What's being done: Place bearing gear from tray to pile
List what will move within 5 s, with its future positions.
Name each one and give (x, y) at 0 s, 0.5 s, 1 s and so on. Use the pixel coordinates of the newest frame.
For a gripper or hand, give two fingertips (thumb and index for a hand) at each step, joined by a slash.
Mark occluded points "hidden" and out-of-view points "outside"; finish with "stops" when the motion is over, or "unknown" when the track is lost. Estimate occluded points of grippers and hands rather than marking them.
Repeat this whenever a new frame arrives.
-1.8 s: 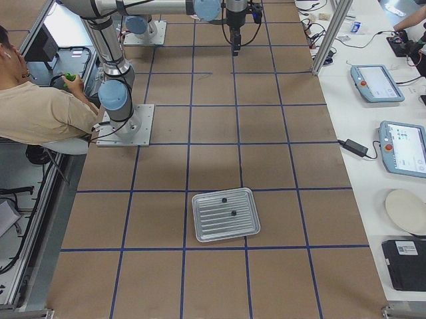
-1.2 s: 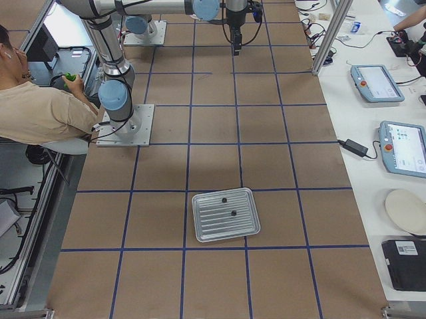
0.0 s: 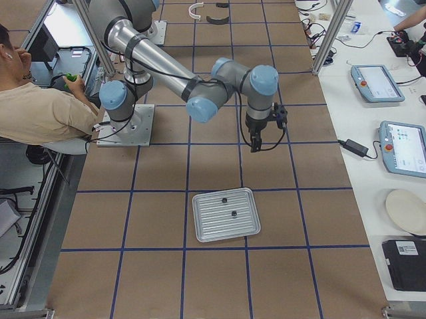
small black bearing gear: (234, 213) (234, 213) (234, 213) hidden hidden hidden hidden (259, 144) (250, 123) (235, 84) (225, 61)
robot's right gripper: (251, 133)/(254, 152) (242, 179)/(246, 200) (233, 198)/(238, 218) (231, 203)/(237, 222) (231, 206)/(237, 223) (233, 212)/(235, 219) (237, 207)/(239, 212) (253, 166)/(254, 171) (256, 105)/(256, 109) (235, 63)/(235, 67) (223, 56)/(223, 59)

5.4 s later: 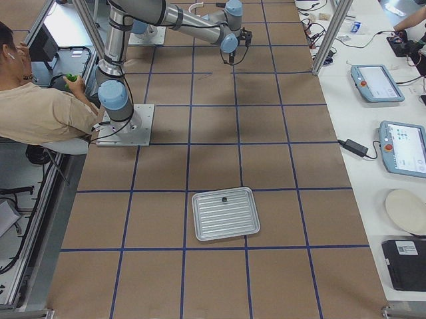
robot's left gripper: outside (228, 2)/(228, 11) (226, 28)/(226, 37) (226, 44)/(226, 53) (226, 52)/(225, 61) (224, 56)/(223, 63) (224, 58)/(224, 61) (227, 53)/(227, 56) (234, 30)/(234, 33) (229, 5)/(229, 7) outside/(220, 2)
robot's right gripper: (233, 56)/(232, 64) (250, 78)/(250, 91) (253, 121)/(255, 137) (237, 168)/(238, 187) (231, 189)/(234, 209) (228, 194)/(231, 212) (227, 196)/(230, 211) (226, 196)/(228, 209) (225, 195)/(227, 208) (225, 196)/(227, 207) (226, 199)/(227, 204)

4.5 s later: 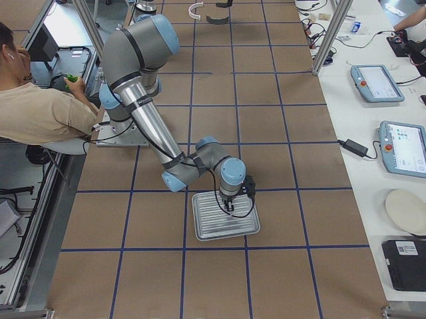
small black bearing gear: hidden hidden hidden (246, 162) (237, 130) (229, 97) (221, 64) stops
robot's left gripper: (228, 3)/(228, 6) (220, 0)/(219, 3) (216, 5)/(216, 7) (215, 8)/(215, 10) (215, 9)/(215, 11) (215, 8)/(215, 12) outside/(218, 7) outside (236, 6)/(236, 14) (235, 31)/(233, 40) (229, 49)/(227, 57)
robot's right gripper: (225, 196)/(227, 207) (226, 199)/(227, 204) (231, 194)/(231, 199) (245, 157)/(246, 161) (249, 102)/(249, 105) (232, 67)/(232, 70) (222, 58)/(221, 61) (228, 54)/(228, 62) (239, 51)/(238, 64) (238, 37)/(238, 51) (235, 38)/(236, 51)

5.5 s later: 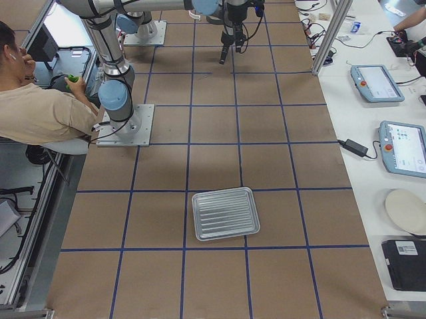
small black bearing gear: (220, 62) (220, 62) (220, 62) (220, 62) (222, 59) (230, 45) hidden hidden hidden hidden hidden
robot's left gripper: (224, 55)/(222, 62) (223, 56)/(220, 62) (222, 57)/(220, 63) (221, 59)/(220, 62) (222, 57)/(221, 59) (235, 31)/(235, 33) outside/(236, 0) outside outside (218, 2)/(218, 3) (217, 6)/(217, 8)

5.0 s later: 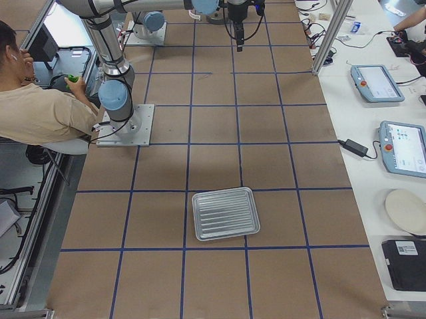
hand on the left: (25, 62)/(21, 52) (24, 62)/(21, 52) (24, 62)/(21, 53) (24, 63)/(21, 54) (24, 63)/(20, 54) (23, 62)/(19, 53) (28, 63)/(25, 54) (52, 69)/(54, 62) (67, 75)/(73, 70) (63, 79)/(68, 74) (61, 81)/(65, 77)
hand on the right: (65, 78)/(78, 77) (65, 78)/(78, 77) (65, 78)/(78, 77) (65, 78)/(78, 77) (65, 78)/(78, 77) (65, 78)/(77, 77) (65, 78)/(77, 77) (65, 78)/(77, 76) (64, 79)/(75, 75) (59, 80)/(69, 75) (57, 80)/(66, 74)
robot's left gripper: (217, 6)/(217, 8) (217, 7)/(217, 8) (217, 7)/(217, 8) (216, 6)/(216, 8) (215, 8)/(214, 10) (216, 4)/(215, 8) outside outside outside outside outside

